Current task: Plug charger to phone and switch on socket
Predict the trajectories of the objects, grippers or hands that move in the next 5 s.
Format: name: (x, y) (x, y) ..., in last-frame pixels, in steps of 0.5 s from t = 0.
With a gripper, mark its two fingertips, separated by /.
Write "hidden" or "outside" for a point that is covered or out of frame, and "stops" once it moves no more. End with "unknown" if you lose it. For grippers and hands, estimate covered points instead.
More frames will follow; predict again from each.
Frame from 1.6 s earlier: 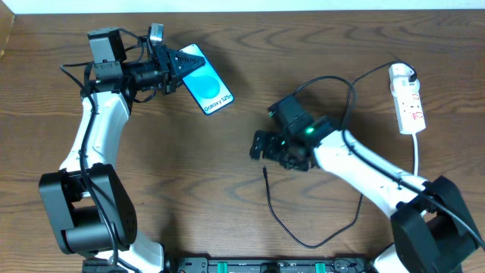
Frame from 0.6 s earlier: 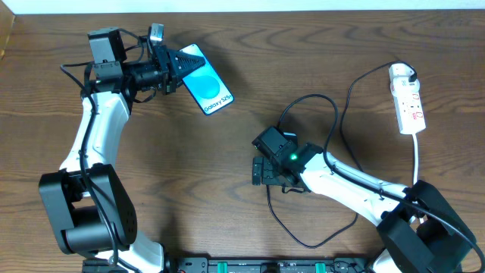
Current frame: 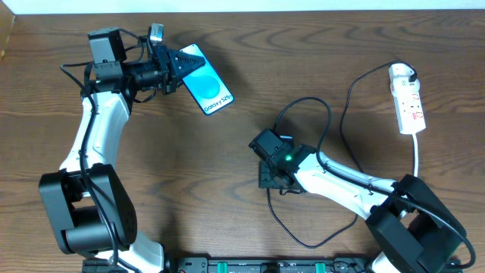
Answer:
black charging cable: (355, 164) (357, 164) (358, 165) (360, 165) (360, 165) (358, 163) (351, 159) (348, 156) (346, 154) (343, 152) (340, 150)
robot's right gripper: (263, 178)/(283, 179) (270, 180)/(277, 180) (270, 179)/(277, 180) (283, 183)/(288, 184) (276, 175)/(286, 177) (284, 175)/(284, 175) (239, 164)/(239, 164) (248, 146)/(248, 146) (242, 137)/(242, 137) (238, 138)/(238, 138) (236, 131)/(236, 131)

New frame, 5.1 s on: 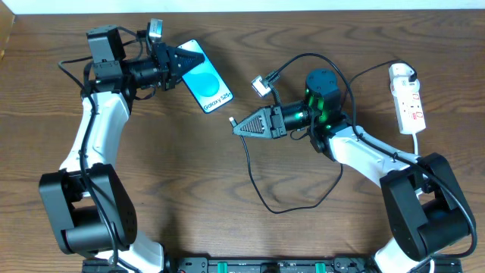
Galaxy smartphone: (202, 77) (200, 71) (207, 64) (217, 65) (219, 64) stops
black charging cable: (339, 149) (336, 147) (333, 145) stops
robot's left gripper: (206, 58)/(206, 57) (208, 55)/(208, 55) (210, 43)/(210, 43) (228, 48)/(228, 48) (227, 46)/(227, 46) (227, 45)/(227, 45) (232, 46)/(232, 46) stops
robot's right gripper: (236, 131)/(236, 131) (235, 128)/(235, 128) (234, 122)/(234, 122) (239, 116)/(239, 116) stops

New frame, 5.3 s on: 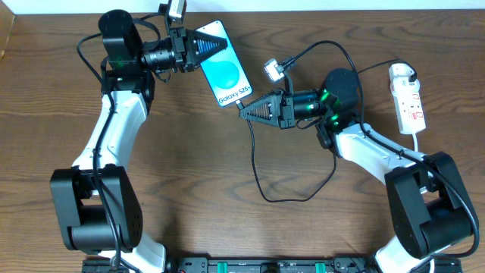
Galaxy smartphone: (222, 64) (226, 64) (227, 66) (230, 70) (231, 74) (236, 81) (247, 100) (262, 126) (274, 148) stops
black charging cable: (332, 143) (332, 143) (332, 143) (332, 145) (332, 146) (334, 148) (338, 154) (346, 160) (354, 165) stops
robot's left gripper: (232, 46)/(232, 46) (237, 46)/(237, 46) (241, 50)/(241, 50) (245, 59)/(245, 59) (245, 59)/(245, 59) (245, 59)/(245, 59) (244, 74)/(244, 73) (282, 121)/(283, 121) (286, 144)/(288, 143) (281, 143)/(293, 140) (267, 142)/(292, 136)
robot's right gripper: (242, 113)/(242, 113) (242, 114)/(242, 114) (242, 115)/(242, 115) (244, 112)/(242, 103) (273, 92)/(272, 88) (292, 109)/(304, 129) (339, 110)/(371, 121) (349, 109)/(384, 122) stops

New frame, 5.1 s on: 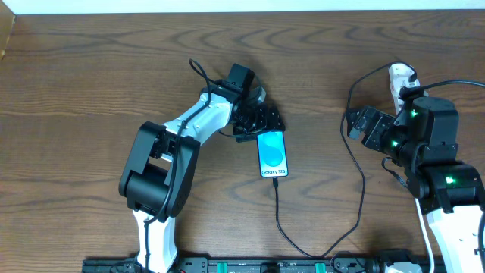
robot's left gripper: (266, 142)/(291, 135) (245, 142)/(273, 135) (195, 111)/(228, 103) (188, 101)/(224, 93) stops
robot's right gripper: (349, 112)/(383, 125) (349, 112)/(383, 125) (349, 113)/(383, 126) (348, 115)/(383, 127) (384, 87)/(424, 100) (413, 92)/(440, 98) (403, 91)/(426, 93) (402, 82)/(426, 86) (394, 92)/(418, 98) stops

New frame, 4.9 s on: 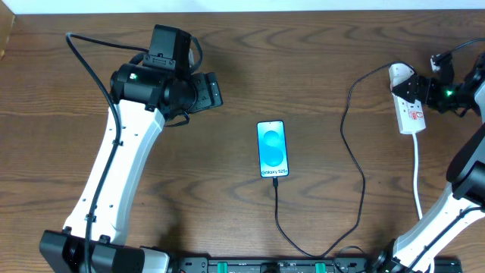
robot's left gripper: (187, 102)/(223, 93) (187, 102)/(223, 93) (187, 102)/(223, 93) (187, 102)/(223, 93) (187, 102)/(223, 93) (187, 102)/(223, 93) (187, 102)/(223, 93) (171, 109)/(209, 103) (130, 141)/(168, 130) (113, 147)/(147, 136) (117, 155)/(155, 149)
robot's right gripper: (394, 90)/(416, 96) (394, 88)/(417, 94) (393, 88)/(415, 95) (391, 87)/(413, 95) (393, 93)/(412, 109) (430, 83)/(464, 100) (433, 83)/(469, 99) stops

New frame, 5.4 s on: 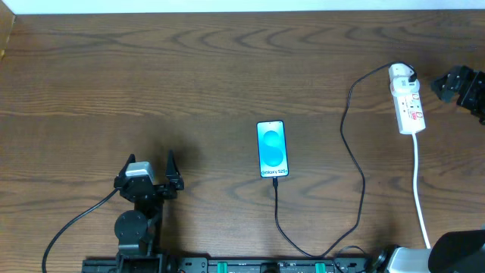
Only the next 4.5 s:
robot's right gripper: (434, 83)/(469, 100) (434, 83)/(469, 100) (434, 83)/(469, 100) (439, 77)/(476, 92) (398, 93)/(442, 92) (371, 139)/(414, 133) (366, 151)/(407, 147) (364, 152)/(407, 151) stops

